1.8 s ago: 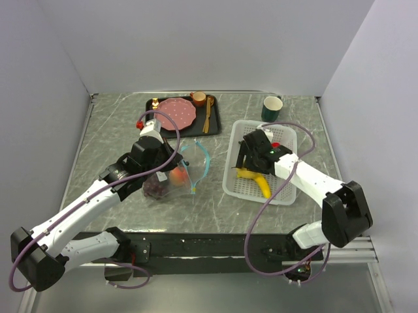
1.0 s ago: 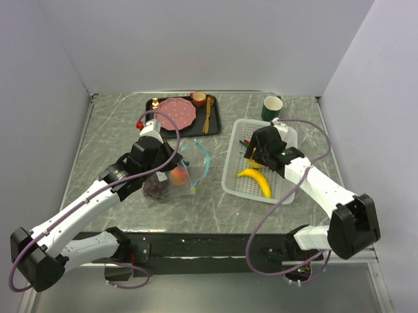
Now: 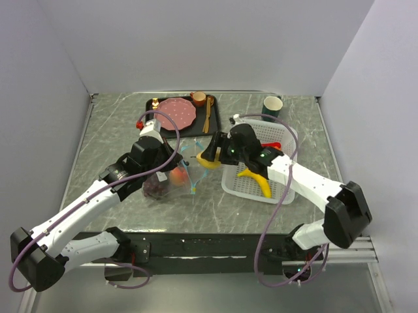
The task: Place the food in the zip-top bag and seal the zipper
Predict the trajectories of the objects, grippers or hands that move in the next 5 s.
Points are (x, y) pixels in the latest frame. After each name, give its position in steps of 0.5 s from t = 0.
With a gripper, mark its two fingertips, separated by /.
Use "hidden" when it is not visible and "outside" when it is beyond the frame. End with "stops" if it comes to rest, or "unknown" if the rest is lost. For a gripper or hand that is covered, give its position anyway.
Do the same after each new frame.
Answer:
yellow pear: (209, 160) (192, 153) (190, 158) (188, 161) (192, 170) stops
robot's right gripper: (203, 155)/(218, 158) (184, 149)/(200, 151) (180, 157)/(196, 158) (174, 155)/(190, 157) (186, 156)/(206, 158) (231, 149)/(251, 155) (249, 168)/(271, 171) (259, 152)/(279, 159) (263, 152)/(283, 158) (265, 153)/(284, 159) (262, 153)/(280, 159)

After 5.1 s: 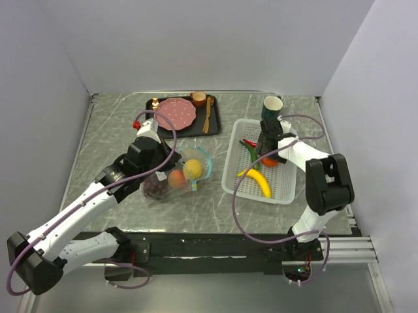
small orange pumpkin: (270, 158) (268, 154) (246, 158) (224, 162) (204, 165) (195, 168) (189, 170) (187, 171) (177, 180) (173, 184) (173, 184)
robot's right gripper: (262, 154)/(279, 160) (260, 148)/(278, 156) (239, 149)/(256, 155) (215, 158)/(232, 161) (195, 162)/(211, 164) (184, 166)/(200, 167) (177, 167)/(192, 168) (177, 167)/(193, 168) (178, 164)/(196, 164) (197, 158)/(206, 159) (234, 156)/(252, 161)

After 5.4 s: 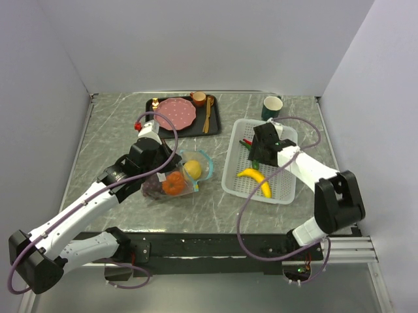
green chili pepper: (252, 153) (252, 152) (253, 152) (253, 150) (249, 142) (238, 143) (217, 162) (220, 162) (210, 166) (199, 162) (191, 160)
robot's right gripper: (253, 158)/(267, 162) (251, 162)/(262, 164) (250, 163)/(260, 165) (251, 163)/(257, 165) (252, 155)/(258, 157) (241, 159)/(247, 159) (226, 177)/(231, 175) (231, 178)/(236, 175) (221, 181)/(226, 178) (207, 169)/(212, 166) (199, 172)/(204, 170)

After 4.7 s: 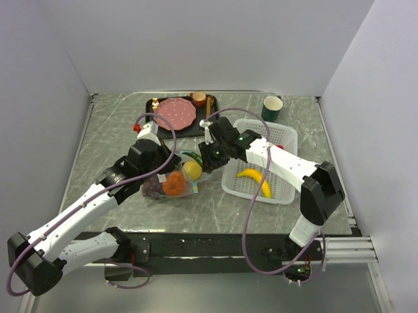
green chili pepper: (197, 158) (188, 161) (182, 165) (179, 170) stops
red chili pepper: (266, 148) (266, 148) (266, 148) (266, 148) (266, 148) hidden (266, 148) (266, 148) (266, 150) (266, 152) (258, 153)
robot's right gripper: (203, 170)/(209, 168) (195, 171)/(201, 168) (187, 172)/(193, 169) (183, 172)/(192, 168) (216, 157)/(229, 154) (253, 141)/(268, 147) (262, 139)/(276, 151) (265, 140)/(277, 151) (265, 142)/(276, 152) (267, 148)/(274, 154) (264, 142)/(269, 146)

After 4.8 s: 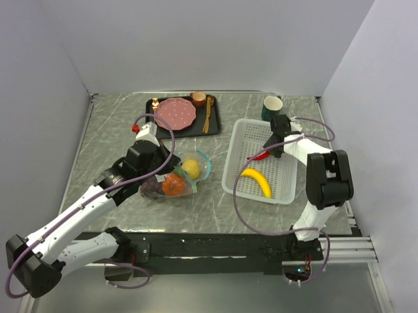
red chili pepper: (266, 153) (249, 154) (227, 159) (209, 164) (201, 169) (190, 172) (182, 173) (184, 175) (186, 175) (183, 179) (180, 178)
robot's right gripper: (268, 150)/(272, 153) (252, 144)/(257, 146) (224, 152)/(229, 154) (208, 154)/(213, 155) (196, 166)/(201, 166) (190, 170)/(196, 170) (177, 171)/(184, 169) (181, 171)/(197, 167) (194, 166)/(194, 166) (188, 172)/(188, 172) (183, 172)/(184, 171)

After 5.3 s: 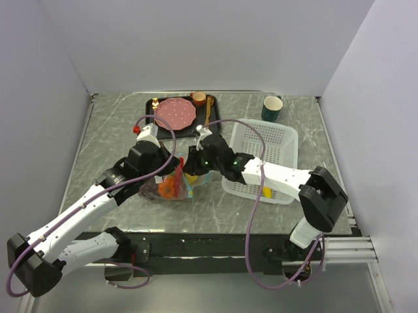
yellow banana: (258, 179) (258, 179) (258, 179) (258, 178) (258, 176) (256, 169) (255, 165) (255, 164) (250, 163) (239, 163) (227, 162)
robot's right gripper: (183, 169)/(186, 169) (221, 150)/(239, 151) (246, 168)/(266, 169) (252, 180)/(269, 181) (258, 182)/(265, 183) (259, 173)/(266, 175) (252, 165)/(266, 170) (254, 171)/(261, 173) (257, 161)/(265, 164) (247, 161)/(254, 163) (226, 170)/(234, 169)

